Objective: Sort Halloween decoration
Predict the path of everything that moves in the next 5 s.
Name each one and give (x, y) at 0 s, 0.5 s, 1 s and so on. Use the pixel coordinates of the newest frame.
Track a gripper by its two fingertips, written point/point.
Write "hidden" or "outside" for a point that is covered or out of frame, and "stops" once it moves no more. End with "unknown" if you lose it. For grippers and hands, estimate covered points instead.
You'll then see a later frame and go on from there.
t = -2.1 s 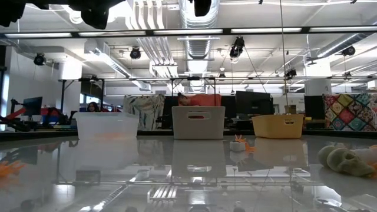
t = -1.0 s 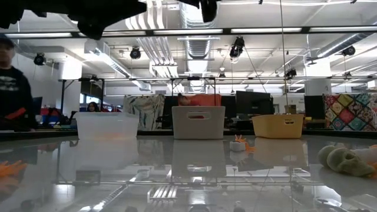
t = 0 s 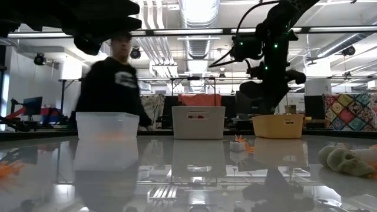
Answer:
robot's left gripper: (139, 22)/(137, 10) (138, 31)/(136, 19) (136, 44)/(135, 31) (135, 52)/(134, 40) (134, 54)/(133, 43) (131, 37)/(130, 26) (129, 36)/(127, 26) (129, 37)/(127, 27) (125, 26)/(122, 14) (118, 23)/(114, 10) (115, 22)/(110, 8)
robot's right gripper: (268, 108)/(272, 107) (255, 104)/(263, 103) (229, 72)/(234, 74) (231, 42)/(235, 53) (235, 78)/(242, 86) (231, 113)/(241, 116) (229, 143)/(238, 142) (236, 142)/(236, 142) (226, 111)/(226, 111) (234, 111)/(234, 111) (244, 118)/(244, 118)

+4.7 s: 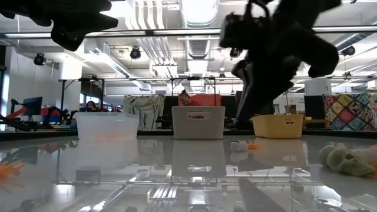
orange plastic spider: (251, 146) (251, 146) (250, 146) (248, 146) (241, 146) (232, 145) stops
robot's left gripper: (115, 21)/(110, 8) (116, 20)/(112, 7) outside outside outside outside (142, 27)/(140, 20) (195, 102)/(195, 102) (219, 121)/(219, 121) stops
robot's right gripper: (240, 118)/(240, 118) (250, 126)/(247, 126) (254, 147)/(246, 141) (253, 153)/(247, 148) (248, 140)/(247, 139) (237, 123)/(237, 123) (238, 127)/(238, 127) (238, 128)/(238, 128) (242, 131)/(242, 132) (235, 126)/(244, 134) (233, 124)/(245, 135)

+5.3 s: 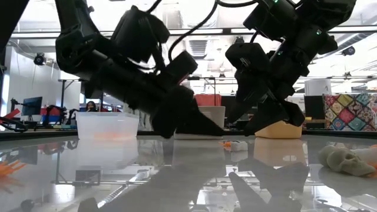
orange plastic spider: (230, 144) (230, 144) (230, 143) (229, 143) (228, 142) (225, 133) hidden hidden hidden (181, 1) (182, 2)
robot's left gripper: (221, 131)/(221, 131) (219, 142)/(219, 142) (219, 146)/(219, 146) (218, 147)/(218, 147) (218, 147)/(218, 147) (218, 139)/(218, 139) (193, 71)/(194, 70) (143, 1)/outside (182, 4)/outside outside outside
robot's right gripper: (231, 122)/(243, 133) (235, 124)/(246, 135) (228, 131)/(240, 142) (222, 130)/(232, 141) (227, 136)/(229, 138) (228, 135)/(228, 135) (220, 98)/(220, 98) (189, 15)/(189, 15) outside outside outside

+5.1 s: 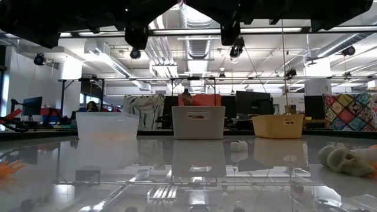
orange plastic spider: (183, 2) hidden hidden (110, 117) (110, 136) stops
robot's left gripper: outside (159, 39)/(159, 39) (112, 97)/(112, 97) (106, 101)/(111, 102) (135, 60)/(138, 57) (127, 33)/(127, 26) (129, 27)/(129, 19) stops
robot's right gripper: outside (191, 28)/(194, 38) (190, 28)/(194, 38) (188, 34)/(193, 44) (204, 21)/(208, 35) (231, 39)/(233, 51) (279, 48)/(266, 54) (248, 94)/(237, 91) (244, 140)/(234, 133) (238, 156)/(230, 151) (233, 149)/(232, 148)

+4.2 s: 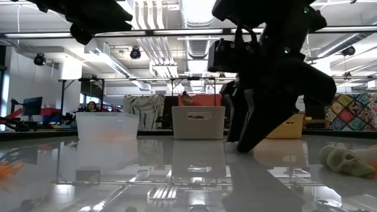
robot's left gripper: (130, 26)/(131, 18) (130, 27)/(131, 19) (130, 28)/(130, 20) (130, 27)/(130, 20) (130, 27)/(130, 20) (130, 27)/(130, 20) (129, 28)/(130, 20) (129, 28)/(130, 19) (128, 35)/(126, 23) (69, 40)/(46, 20) (27, 97)/outside
robot's right gripper: (242, 155)/(232, 148) (236, 153)/(231, 150) (225, 134)/(224, 134) (188, 86)/(188, 86) (197, 99)/(198, 99) (194, 101)/(199, 103) (185, 85)/(191, 88) (176, 56)/(179, 60) (171, 37)/(172, 43) (183, 32)/(182, 40) (210, 21)/(206, 31)

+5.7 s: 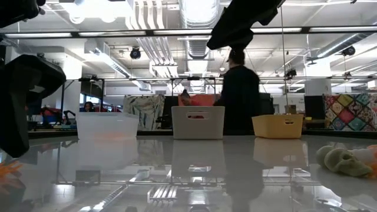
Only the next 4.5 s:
orange plastic spider: (7, 169) (7, 169) (5, 170) (12, 167) (32, 158) (43, 153) (43, 153) (44, 152) (48, 150) (52, 149)
robot's left gripper: (13, 152)/outside outside outside outside (42, 121)/(42, 121) (55, 96)/(55, 96) (48, 97)/(43, 97) (51, 133)/(31, 141) (47, 154)/(31, 161) (41, 157)/(38, 159)
robot's right gripper: (215, 36)/(211, 45) (217, 39)/(213, 48) (216, 39)/(212, 48) (216, 46)/(213, 53) (219, 51)/(216, 58) (219, 52)/(216, 58) (216, 52)/(213, 58) (215, 51)/(212, 57) (212, 47)/(209, 54) (212, 48)/(210, 55)

